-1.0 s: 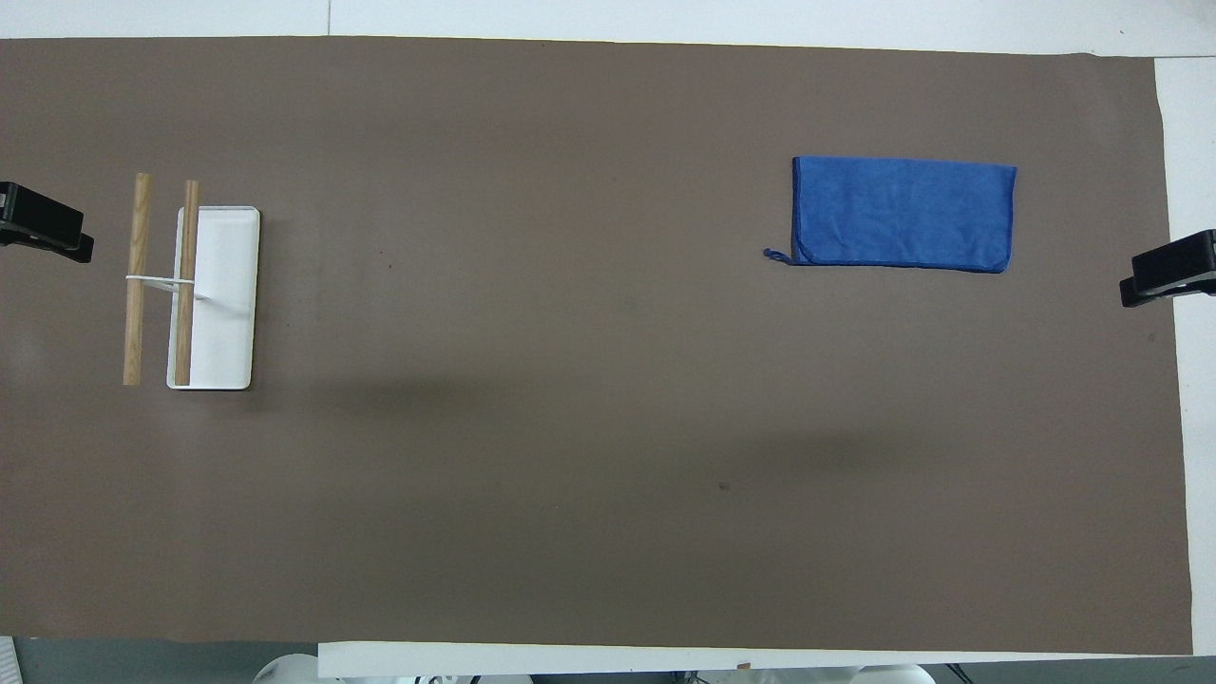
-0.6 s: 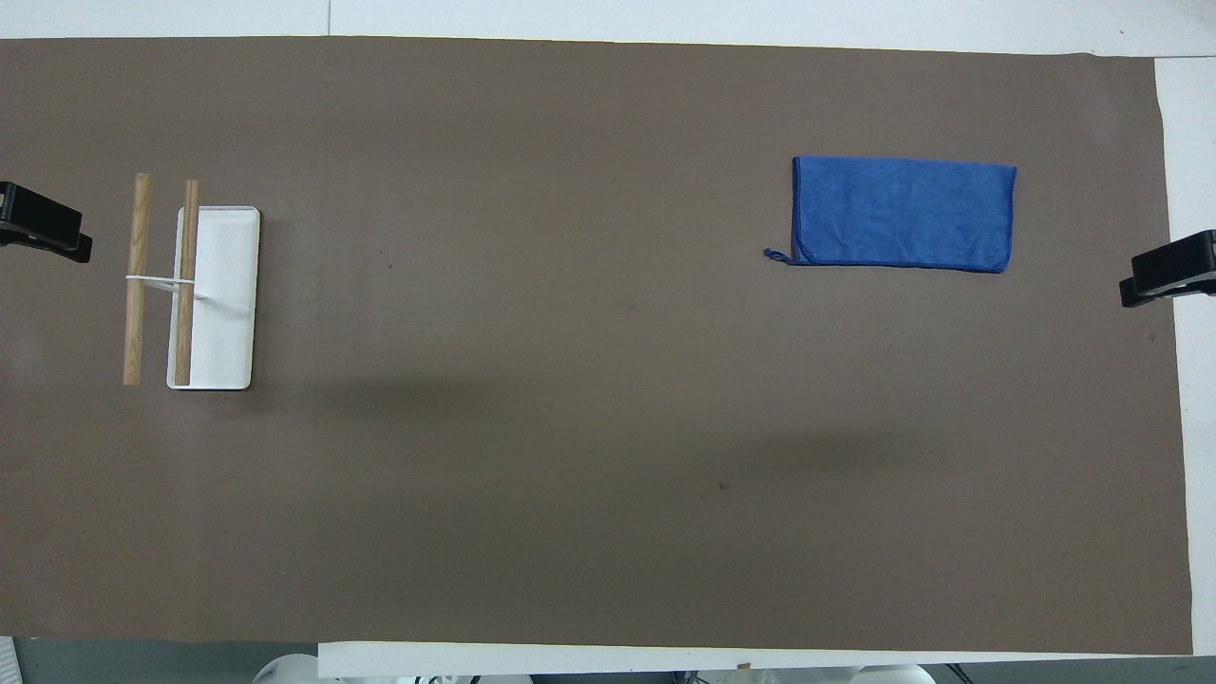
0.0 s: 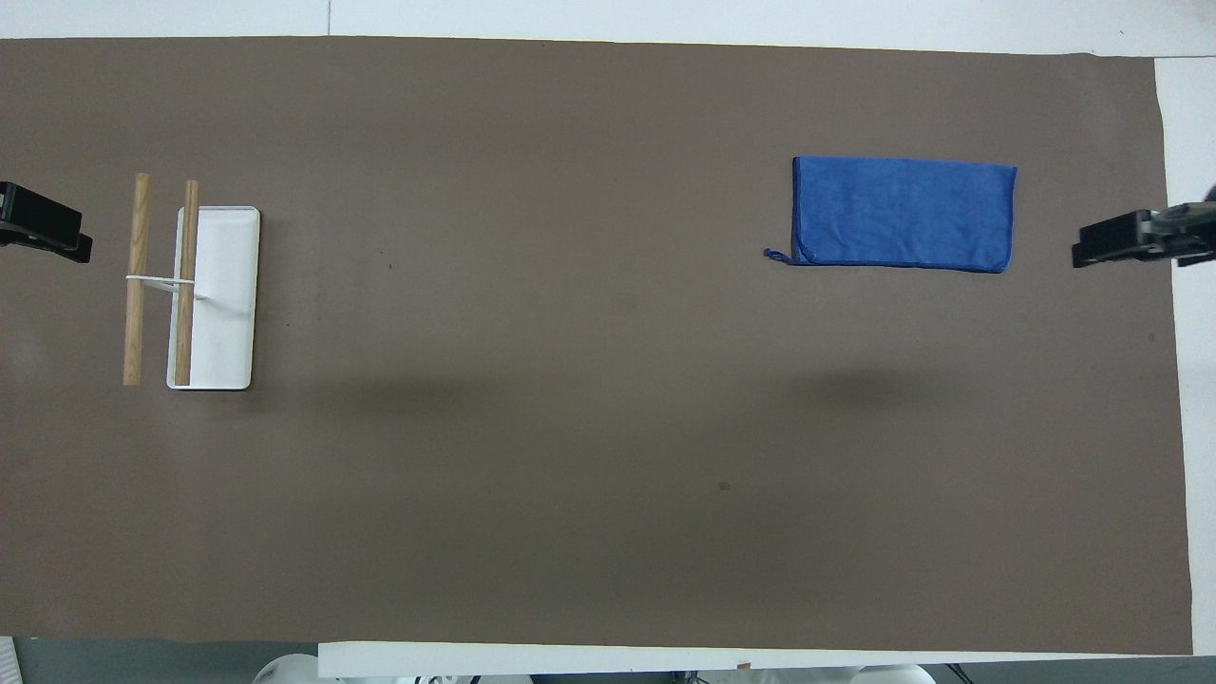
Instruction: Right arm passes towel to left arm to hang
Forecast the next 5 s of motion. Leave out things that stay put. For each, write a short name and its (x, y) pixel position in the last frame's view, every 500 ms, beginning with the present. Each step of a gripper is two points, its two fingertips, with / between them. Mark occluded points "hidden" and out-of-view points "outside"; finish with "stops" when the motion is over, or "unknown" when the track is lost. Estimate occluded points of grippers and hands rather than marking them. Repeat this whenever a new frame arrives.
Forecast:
blue towel: (903, 213) (903, 213) (903, 213) (903, 213) (895, 216) (843, 212) (664, 271) (487, 296) (391, 313) (386, 315) (381, 317)
robot's left gripper: (76, 250)/outside (76, 250)/outside (76, 250)/outside (76, 250)/outside (77, 250)/outside (81, 265)/outside (76, 241)/outside (209, 237)/(156, 315) (296, 247)/(264, 330) (325, 253)/(300, 321) (333, 274)/(320, 309)
robot's right gripper: (1164, 252)/(1067, 253) (972, 222)/(900, 221) (936, 234)/(873, 231) (927, 245)/(872, 247) (908, 243)/(892, 245) (855, 224)/(851, 224) (662, 256)/(658, 253) (451, 283)/(448, 279) (413, 293)/(410, 289) (409, 293)/(407, 288) (403, 297)/(401, 292)

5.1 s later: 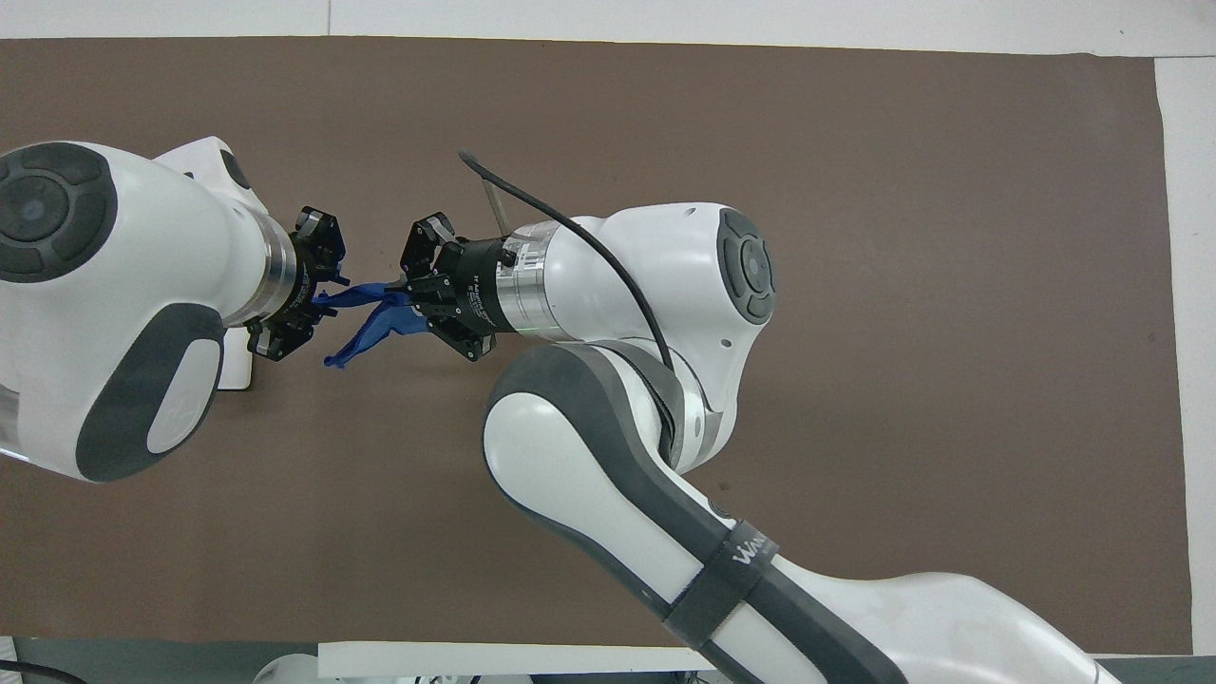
blue towel: (380, 317) (380, 317) (353, 286) (294, 233) (183, 217) (143, 224) (152, 224) (159, 228) (163, 236) (182, 237) (182, 237)
robot's left gripper: (336, 282)/(325, 308) (331, 295)/(330, 298) (303, 262)/(302, 265) (190, 199)/(190, 201) (42, 166)/(41, 168) outside outside outside (3, 251)/outside outside (42, 246)/outside
robot's right gripper: (403, 298)/(400, 293) (404, 300)/(401, 295) (512, 294)/(469, 248) (890, 206)/(804, 194) (1195, 230)/(1070, 231) outside/(1164, 263) outside/(1151, 285) outside/(1158, 300) outside/(1156, 300) outside/(1155, 300) outside/(1157, 309)

